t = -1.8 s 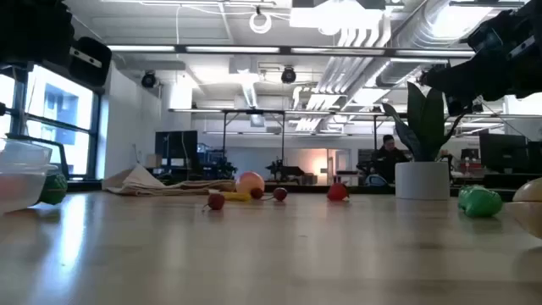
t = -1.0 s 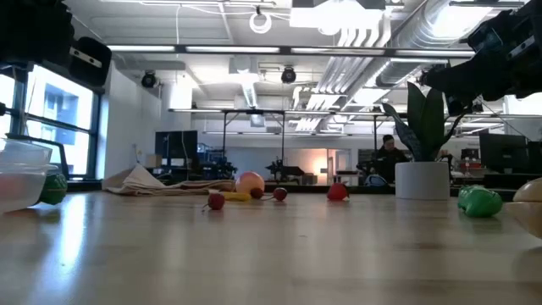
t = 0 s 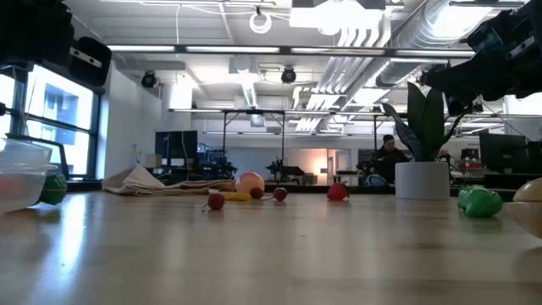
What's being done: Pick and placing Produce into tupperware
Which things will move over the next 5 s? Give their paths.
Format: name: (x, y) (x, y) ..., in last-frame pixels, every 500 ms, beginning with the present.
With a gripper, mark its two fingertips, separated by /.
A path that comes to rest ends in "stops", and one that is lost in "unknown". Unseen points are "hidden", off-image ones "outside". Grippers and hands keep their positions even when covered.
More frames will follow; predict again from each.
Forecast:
robot's left gripper: (78, 22)/(77, 21) (78, 22)/(77, 21) (78, 22)/(77, 21) (78, 22)/(77, 21) (78, 22)/(77, 21) (78, 22)/(77, 21) (78, 22)/(77, 21) (78, 22)/(77, 21) (82, 20)/(81, 20) outside outside

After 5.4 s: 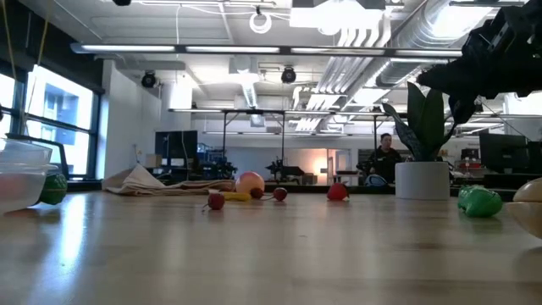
clear plastic tupperware: (22, 176) (22, 176) (22, 176) (25, 176) (48, 176) (76, 177) (104, 178) (141, 179) (180, 179) (217, 181) (241, 181)
robot's left gripper: outside (94, 9)/(94, 8) outside (53, 175)/(52, 176) (126, 166)/(125, 166) (160, 172)/(160, 172) (213, 180)/(213, 179) (268, 174)/(268, 174) (284, 170)/(284, 170) (280, 172)/(280, 172) (262, 175)/(262, 175)

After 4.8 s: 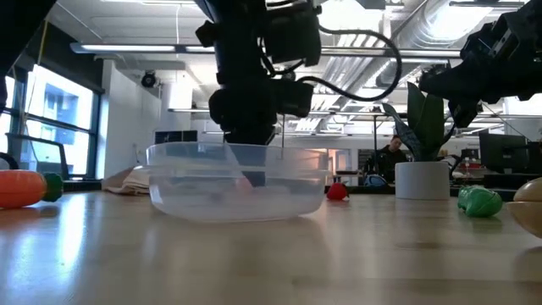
clear plastic tupperware: (237, 181) (245, 181) (246, 181) (257, 182) stops
robot's left gripper: (263, 176)/(263, 176) (264, 174)/(264, 174) (264, 176)/(264, 176) (287, 165)/(287, 164) (291, 165)/(291, 165) (266, 93)/(266, 93) (218, 44)/(218, 44) (178, 54)/(178, 54) (156, 37)/(156, 36) (150, 52)/(150, 52) (149, 55)/(149, 55)

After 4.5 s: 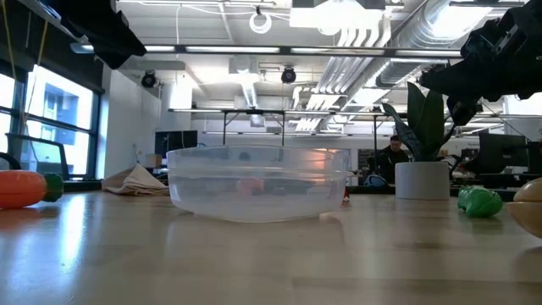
robot's left gripper: (150, 52)/(150, 52) (149, 55)/(149, 55) (150, 55)/(149, 55) (150, 55)/(149, 55) (138, 34)/(137, 33) (127, 26)/(127, 26) stops
robot's right gripper: (422, 83)/(422, 83) (422, 85)/(422, 85) (421, 86)/(421, 86) outside (419, 8)/(416, 22) (420, 32)/(427, 42) (430, 76)/(441, 82) (443, 117)/(457, 119) (436, 128)/(455, 129) (469, 156)/(492, 156) (456, 158)/(491, 159)

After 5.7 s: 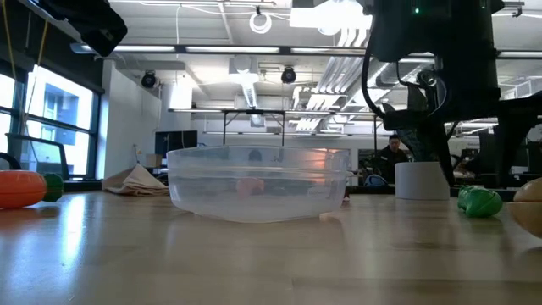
green toy vegetable: (480, 202) (480, 202) (482, 202) (484, 202) (483, 202) (480, 202) (464, 201) (432, 194) (438, 196) (413, 180) (347, 129)
robot's right gripper: (454, 190)/(499, 190) (452, 195)/(497, 198) (458, 215)/(506, 221) (463, 216)/(503, 221) (465, 217)/(499, 221) (457, 216)/(486, 218) (449, 215)/(468, 214) (421, 206)/(437, 205) (429, 210)/(441, 207) (410, 200)/(418, 197) (328, 81)/(332, 86)

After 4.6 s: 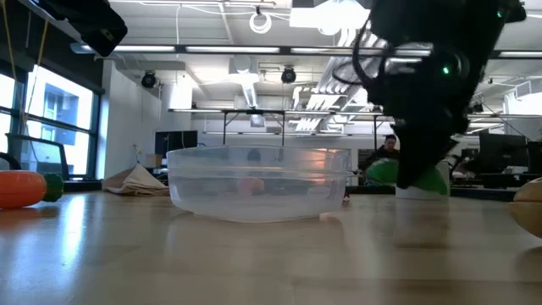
green toy vegetable: (407, 176) (332, 117) (266, 87) (256, 149) (266, 173) (270, 188) stops
robot's right gripper: (400, 189)/(407, 187) (300, 44)/(305, 53) (254, 86)/(258, 96) (252, 156)/(256, 162) (266, 191)/(269, 194) (265, 192)/(268, 194) (264, 191)/(268, 194) (267, 171)/(271, 174) (303, 150)/(303, 148) (389, 79)/(391, 76) (477, 56)/(489, 58)

